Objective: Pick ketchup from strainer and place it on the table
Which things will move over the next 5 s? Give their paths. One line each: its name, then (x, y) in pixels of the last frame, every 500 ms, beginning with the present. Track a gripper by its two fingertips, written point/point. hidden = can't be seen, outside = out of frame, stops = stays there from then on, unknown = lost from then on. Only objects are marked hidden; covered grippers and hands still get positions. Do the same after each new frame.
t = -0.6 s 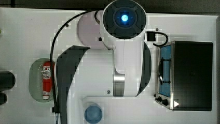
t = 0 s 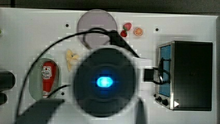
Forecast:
red ketchup bottle: (48, 79) (48, 79) (48, 79) (48, 79) (48, 79) (48, 79) (48, 79) (48, 79) (43, 76) (47, 61) hidden
gripper: (117, 78)/(100, 58) (72, 80)/(53, 69) (46, 84)/(26, 78) (40, 88)/(21, 86) (50, 85)/(33, 85) (53, 85)/(38, 85) (53, 80)/(41, 79) (53, 80)/(43, 79) (46, 81)/(35, 78) (40, 67)/(26, 63) (91, 48)/(79, 44)

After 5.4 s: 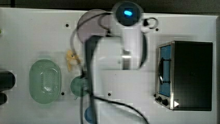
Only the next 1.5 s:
gripper: (130, 47)/(118, 42) (136, 58)/(126, 54) (122, 68)/(112, 65) (123, 69)/(110, 65)

